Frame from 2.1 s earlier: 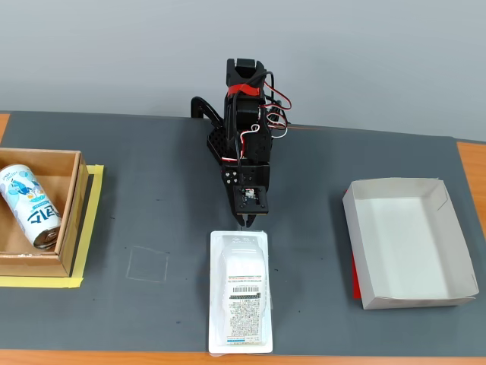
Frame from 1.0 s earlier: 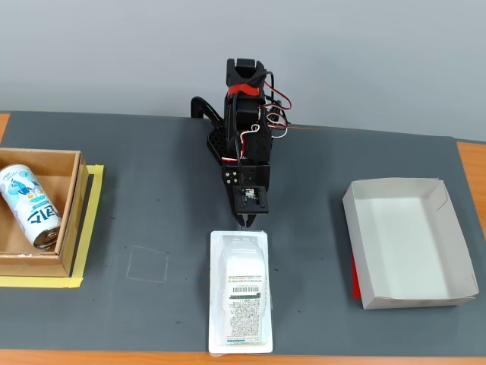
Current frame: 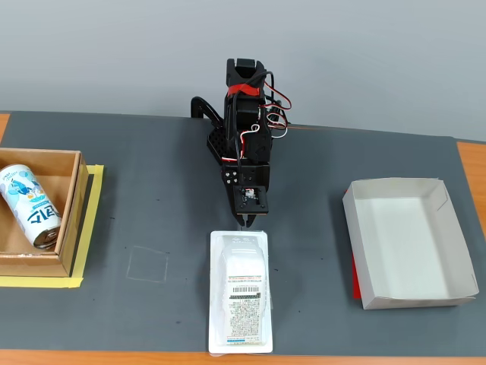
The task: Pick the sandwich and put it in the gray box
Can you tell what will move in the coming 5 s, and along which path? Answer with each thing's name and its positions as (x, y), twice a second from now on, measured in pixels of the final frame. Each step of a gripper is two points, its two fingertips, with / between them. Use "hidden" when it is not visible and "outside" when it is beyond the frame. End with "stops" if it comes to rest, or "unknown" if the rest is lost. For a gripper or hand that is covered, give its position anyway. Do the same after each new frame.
gripper: (245, 228)/(245, 228) (245, 228)/(245, 228) (245, 223)/(245, 223) (250, 224)/(250, 224) (259, 238)/(259, 238) (261, 258)/(261, 258) (260, 257)/(247, 258) (261, 251)/(232, 253) (268, 250)/(233, 256) (269, 261)/(233, 266) (268, 268)/(232, 274)

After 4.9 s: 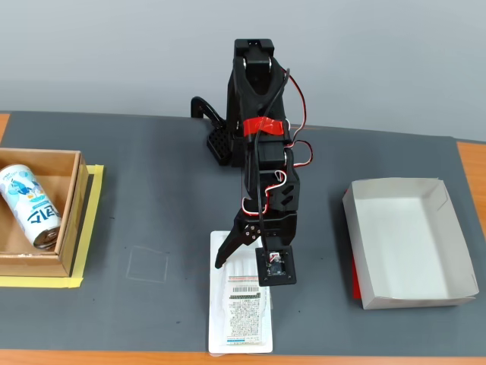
sandwich in white plastic package: (241, 292) (240, 292) (239, 293) (244, 293) (259, 294) (297, 286) (380, 252) (424, 228) (435, 223) (447, 217) (448, 220)
gripper: (269, 268)/(233, 274) (260, 270)/(224, 274) (256, 270)/(221, 274) (254, 270)/(244, 272) (259, 270)/(249, 271) (300, 254)/(291, 257) (367, 224)/(359, 229) (420, 195)/(416, 202) (448, 187)/(446, 194) (449, 195)/(447, 202) (446, 196)/(441, 213)

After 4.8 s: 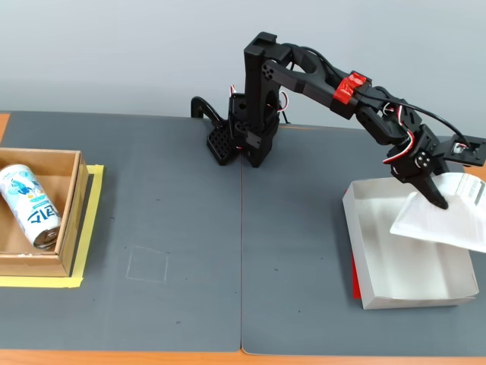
sandwich in white plastic package: (454, 214) (438, 231) (424, 244) stops
gripper: (449, 195)/(446, 203) (444, 196)/(439, 215) (434, 210)/(430, 218) (381, 229)/(381, 229) (289, 243)/(289, 243) (254, 239)/(254, 239) (245, 239)/(245, 239) (240, 232)/(240, 232) stops

